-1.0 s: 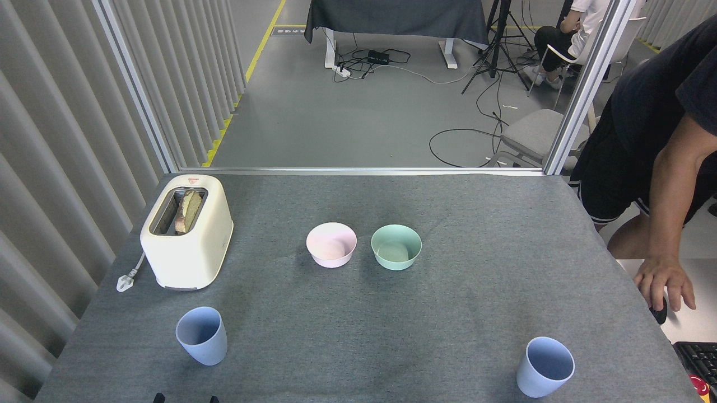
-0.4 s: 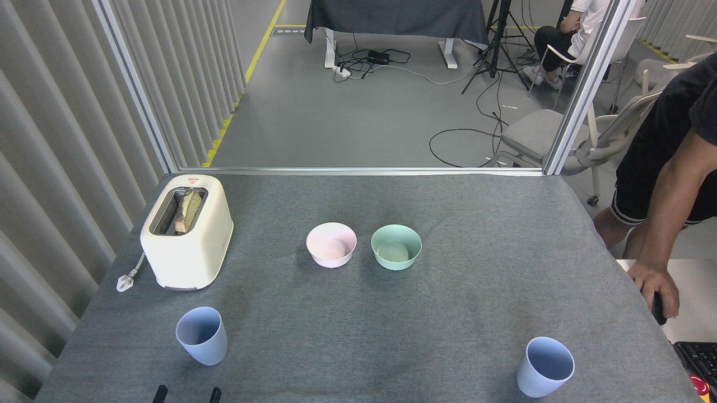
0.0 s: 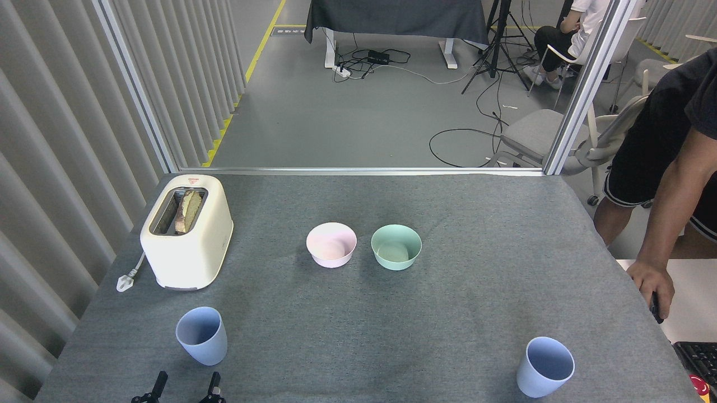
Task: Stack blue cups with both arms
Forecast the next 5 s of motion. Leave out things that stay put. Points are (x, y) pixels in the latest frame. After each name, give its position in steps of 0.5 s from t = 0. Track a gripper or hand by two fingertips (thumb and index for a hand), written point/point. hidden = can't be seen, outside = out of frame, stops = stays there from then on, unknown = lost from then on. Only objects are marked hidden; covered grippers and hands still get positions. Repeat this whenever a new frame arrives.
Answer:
blue cup: (203, 336) (203, 336) (203, 336) (199, 330) (303, 330) (332, 339) (334, 347) stops
human hand: (629, 280)/(648, 309) (629, 280)/(648, 308) (629, 280)/(648, 308) (629, 280)/(648, 308) (629, 280)/(648, 308) (629, 280)/(648, 308) (629, 280)/(649, 307) (629, 281)/(650, 306) (623, 270)/(642, 294) stops
robot's left gripper: (175, 373)/(223, 375) (185, 351)/(231, 353) (187, 339)/(232, 340) (203, 322)/(225, 323) (309, 315)/(332, 327) (335, 331)/(364, 349) (329, 339)/(368, 363) (284, 380)/(326, 398) outside outside outside
robot's right gripper: outside outside outside outside outside outside outside outside outside (573, 378)/(524, 382) (570, 369)/(523, 372)

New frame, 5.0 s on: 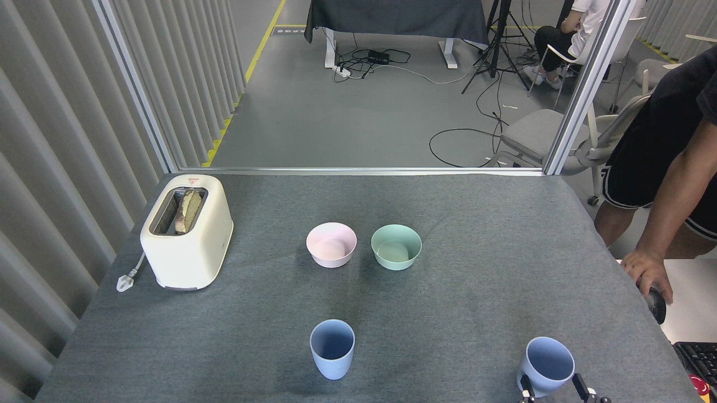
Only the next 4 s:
blue cup: (544, 367) (545, 362) (542, 345) (415, 296) (351, 305) (344, 315) (338, 321) (334, 336) (333, 336)
human hand: (622, 269)/(643, 294) (620, 268)/(629, 279) (628, 140)/(627, 157) (637, 114)/(634, 134) (593, 108)/(589, 120) (592, 117)/(590, 132) (597, 124)/(580, 136) (604, 139)/(582, 148) (644, 142)/(620, 154)
robot's right gripper: (571, 371)/(523, 374) (564, 350)/(519, 353) (547, 335)/(516, 338) (409, 268)/(377, 279) (357, 284)/(321, 301) (352, 295)/(316, 312) (346, 301)/(311, 318) (352, 304)/(305, 327) (428, 271)/(378, 280)

